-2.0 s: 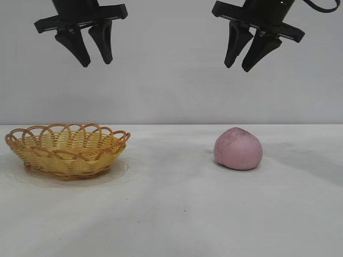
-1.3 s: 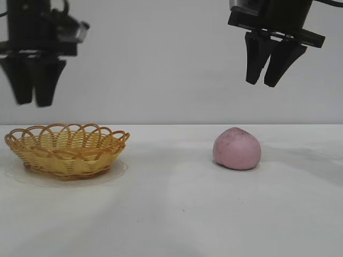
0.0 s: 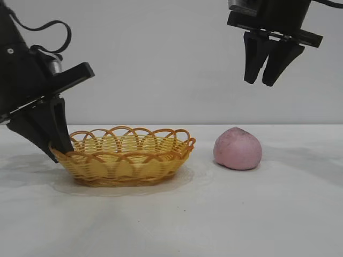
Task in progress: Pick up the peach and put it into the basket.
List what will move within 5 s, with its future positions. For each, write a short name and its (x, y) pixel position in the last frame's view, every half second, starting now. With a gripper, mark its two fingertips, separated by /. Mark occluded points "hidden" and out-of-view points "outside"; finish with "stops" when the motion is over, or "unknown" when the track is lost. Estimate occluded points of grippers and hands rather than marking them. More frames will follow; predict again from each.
yellow wicker basket: (124, 157) (134, 160) stops
pink peach: (238, 149) (238, 149) (238, 149) (238, 149) (238, 149) (238, 149) (238, 149) (238, 149) (236, 150) (214, 106) (176, 131)
left gripper: (58, 161)/(70, 154) (63, 161)/(83, 148) (57, 157)/(94, 133) outside outside outside outside outside outside outside outside
right gripper: (250, 83)/(269, 86) (248, 82)/(267, 85) (248, 82)/(266, 85) (247, 82)/(265, 84) (245, 81)/(264, 84) (245, 103)/(265, 107) (243, 103)/(263, 108) (242, 108)/(262, 113) (232, 134)/(247, 133) (213, 96)/(224, 92) (175, 122)/(187, 118)

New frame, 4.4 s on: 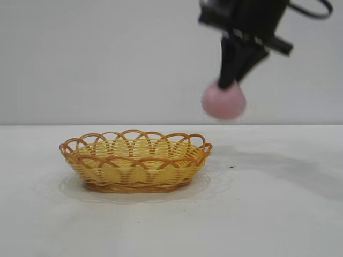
pink peach: (224, 100) (187, 124) (153, 147) (151, 149) stops
right gripper: (224, 88)/(235, 85) (186, 115)/(197, 111) (150, 139)/(163, 135) (163, 119)/(182, 118) (191, 85)/(215, 88) (228, 94)/(255, 98) (275, 105)/(302, 105) (305, 22)/(336, 21) outside outside outside

